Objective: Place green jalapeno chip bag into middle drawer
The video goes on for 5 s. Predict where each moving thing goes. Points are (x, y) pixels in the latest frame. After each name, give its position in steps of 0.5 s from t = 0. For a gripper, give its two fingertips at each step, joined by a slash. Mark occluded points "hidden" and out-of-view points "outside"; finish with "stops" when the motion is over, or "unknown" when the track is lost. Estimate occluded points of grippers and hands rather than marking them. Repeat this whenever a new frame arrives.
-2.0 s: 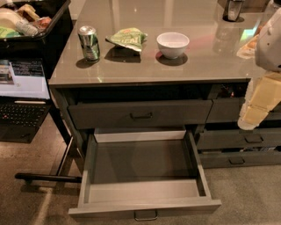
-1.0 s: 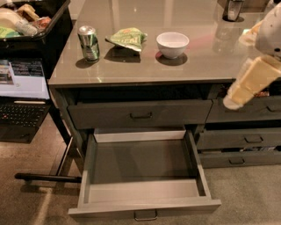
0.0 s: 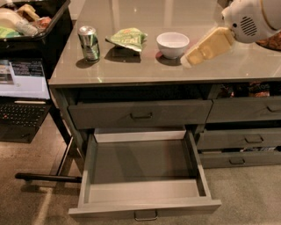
robot gripper: (185, 63)/(228, 10) (181, 61)/(225, 8) (172, 55)/(218, 4) (160, 45)/(201, 0) (147, 45)/(180, 0) (138, 48)/(166, 0) (141, 49)/(167, 0) (136, 48)/(161, 0) (131, 45)/(150, 0) (128, 49)/(142, 0) (127, 53)/(138, 4)

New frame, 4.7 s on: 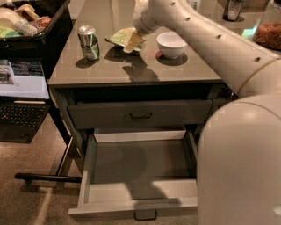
green jalapeno chip bag: (127, 39) (127, 39) (127, 37) (126, 33) (125, 30) (125, 22) (128, 12) (133, 8) (147, 20) (162, 42) (168, 61)
robot gripper: (127, 51)/(140, 0) (127, 54)/(138, 6) (127, 48)/(135, 13) (128, 38)/(131, 22) (127, 28)/(129, 19) (126, 14)/(128, 7) (131, 3)/(133, 0) (139, 0)/(140, 0) (155, 12)/(155, 7) (170, 34)/(171, 23) (174, 53)/(175, 43)

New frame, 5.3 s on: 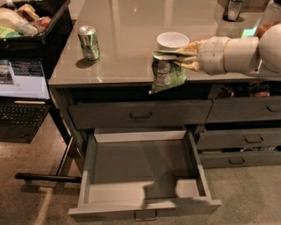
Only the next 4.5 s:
green jalapeno chip bag: (169, 71) (164, 87) (161, 109) (158, 131) (155, 150) (149, 157) (146, 162) (147, 166) (148, 170) (148, 172)
robot gripper: (174, 62)/(175, 53) (171, 80)/(172, 71) (169, 103)/(169, 94) (165, 124)/(165, 116) (161, 144)/(162, 136) (155, 152)/(156, 146) (151, 158)/(152, 151) (153, 166)/(154, 148) (154, 174)/(155, 145) (155, 180)/(156, 143)

